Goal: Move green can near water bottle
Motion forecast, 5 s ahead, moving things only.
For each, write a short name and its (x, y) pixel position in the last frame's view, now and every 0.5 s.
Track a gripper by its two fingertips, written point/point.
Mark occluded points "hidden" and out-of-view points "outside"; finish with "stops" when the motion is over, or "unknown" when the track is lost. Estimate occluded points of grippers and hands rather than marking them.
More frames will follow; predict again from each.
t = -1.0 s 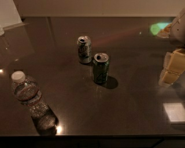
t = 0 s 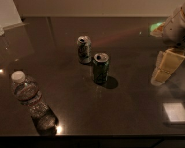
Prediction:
green can: (101, 69) (101, 69) (101, 69) (101, 69) (101, 69) (101, 69) (101, 69) (98, 69) (96, 70) (85, 77) (75, 83)
robot gripper: (154, 83)/(151, 34) (142, 83)/(141, 36) (130, 82)/(131, 38) (119, 80)/(121, 40) (109, 81)/(113, 43) (101, 82)/(105, 47) (95, 81)/(99, 50) (92, 76)/(96, 54) (90, 72)/(92, 58) (79, 79)/(81, 63) (68, 87)/(70, 69)

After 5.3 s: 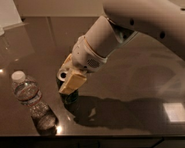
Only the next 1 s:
green can: (68, 87) (65, 90) (62, 92)
robot gripper: (61, 92)/(62, 73) (58, 95)/(59, 75) (55, 98)/(56, 78)

